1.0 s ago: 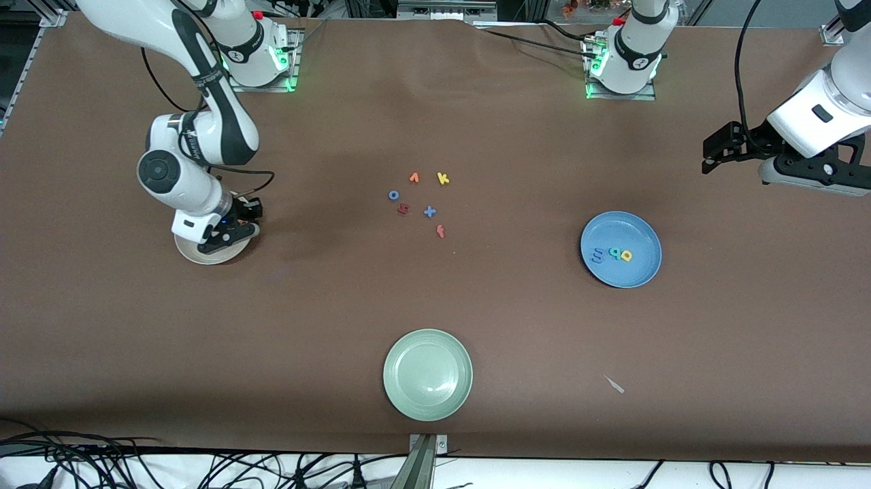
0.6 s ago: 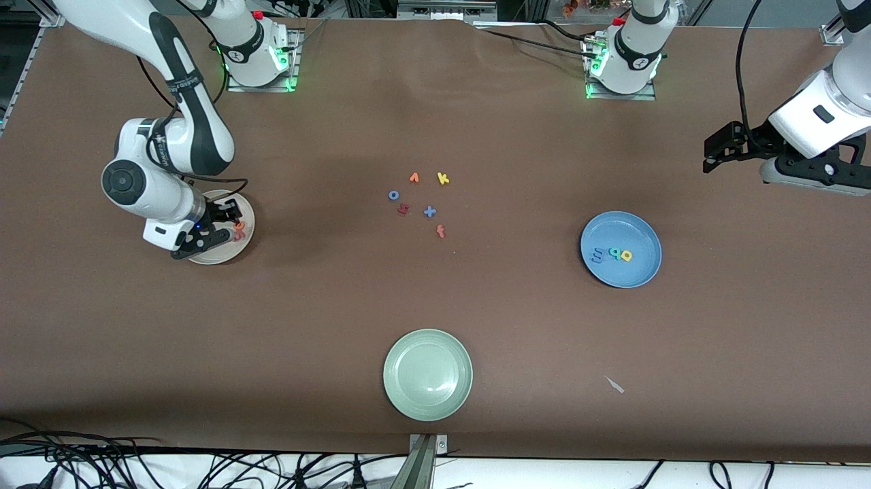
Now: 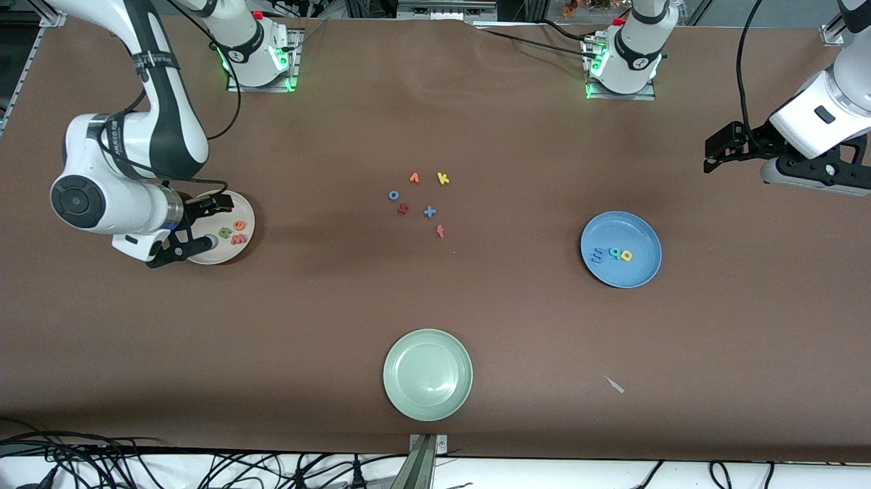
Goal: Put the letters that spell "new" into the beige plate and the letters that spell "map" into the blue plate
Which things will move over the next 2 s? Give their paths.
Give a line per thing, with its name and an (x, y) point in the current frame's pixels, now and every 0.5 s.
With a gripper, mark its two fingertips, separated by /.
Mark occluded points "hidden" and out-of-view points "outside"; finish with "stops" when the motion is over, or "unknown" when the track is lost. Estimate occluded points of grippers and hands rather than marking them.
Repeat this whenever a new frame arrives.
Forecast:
robot's right gripper: (189, 220)/(227, 207) (168, 192)/(211, 179) (117, 154)/(169, 149) (102, 147)/(154, 147) (92, 148)/(144, 150)

